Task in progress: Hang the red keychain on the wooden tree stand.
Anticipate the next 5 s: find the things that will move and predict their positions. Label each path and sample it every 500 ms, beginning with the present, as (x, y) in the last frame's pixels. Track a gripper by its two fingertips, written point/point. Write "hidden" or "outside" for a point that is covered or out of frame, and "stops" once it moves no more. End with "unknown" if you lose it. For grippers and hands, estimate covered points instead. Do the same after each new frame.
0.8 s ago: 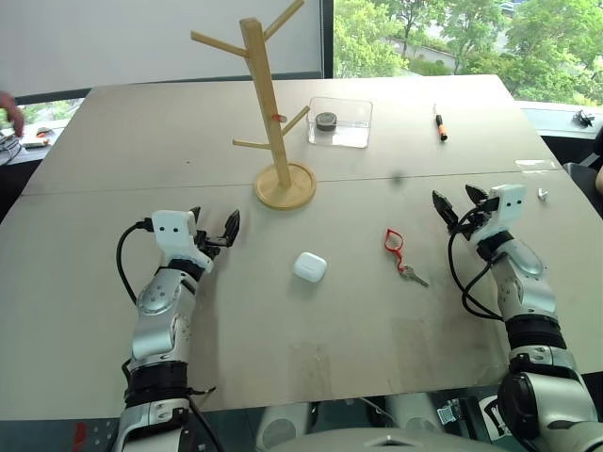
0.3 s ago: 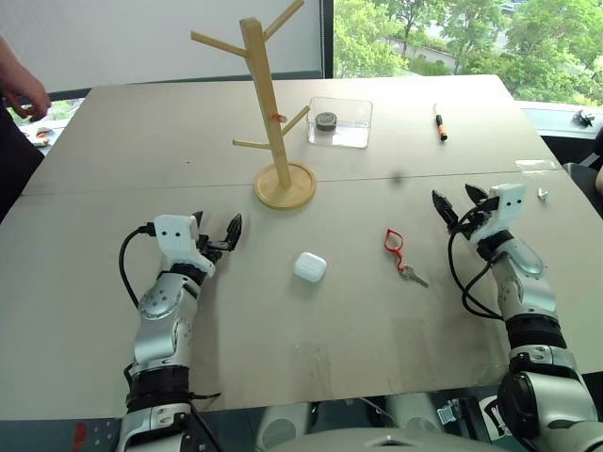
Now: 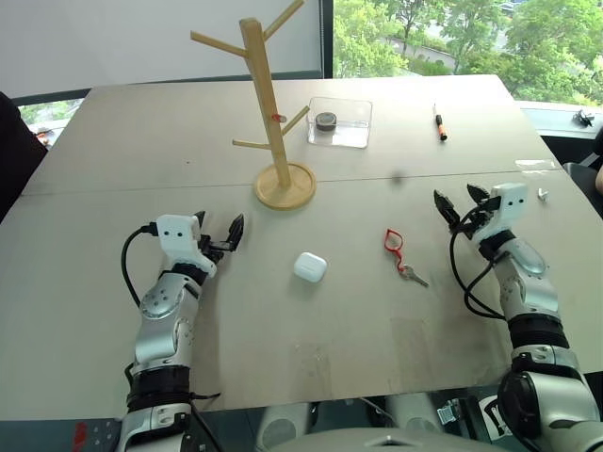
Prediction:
white earbud case: (310, 266) (310, 266) (316, 266) (316, 266) (316, 266) (315, 265) (227, 214) (115, 229) (107, 238) (102, 244) (99, 245)
left gripper: (204, 210)/(242, 214) (236, 204)/(272, 212) (281, 207)/(312, 231) (301, 236)/(329, 265) (306, 247)/(335, 272) (305, 250)/(332, 273) (219, 208)/(242, 215) (106, 226)/(132, 219) (107, 198)/(154, 193) (206, 220)/(248, 239) (281, 255)/(309, 294)
right gripper: (434, 189)/(467, 184) (432, 300)/(438, 257) (424, 300)/(429, 256) (424, 300)/(430, 256) (424, 296)/(432, 252) (424, 294)/(432, 251) (415, 280)/(426, 235) (407, 268)/(419, 222) (406, 257)/(421, 218) (396, 244)/(422, 217) (386, 250)/(415, 229)

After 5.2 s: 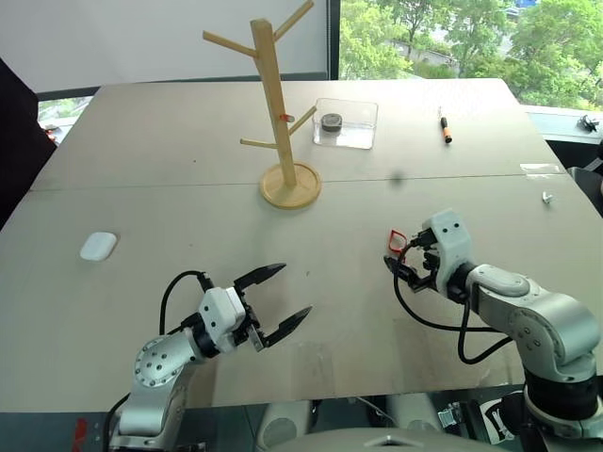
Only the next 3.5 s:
red keychain with key: (405, 257) (403, 257) (399, 249) (381, 213) (342, 179) (304, 146) (285, 139) (274, 148)
left gripper: (286, 264)/(313, 306) (291, 277)/(316, 319) (291, 273)/(316, 315) (285, 253)/(315, 289) (268, 218)/(305, 239) (251, 183)/(295, 190) (245, 168)/(291, 170) (245, 168)/(291, 169)
right gripper: (383, 257)/(412, 237) (379, 261)/(402, 241) (382, 254)/(396, 238) (376, 213)/(382, 209) (340, 179)/(346, 174) (305, 145)/(310, 140) (288, 135)/(304, 119) (281, 140)/(311, 111)

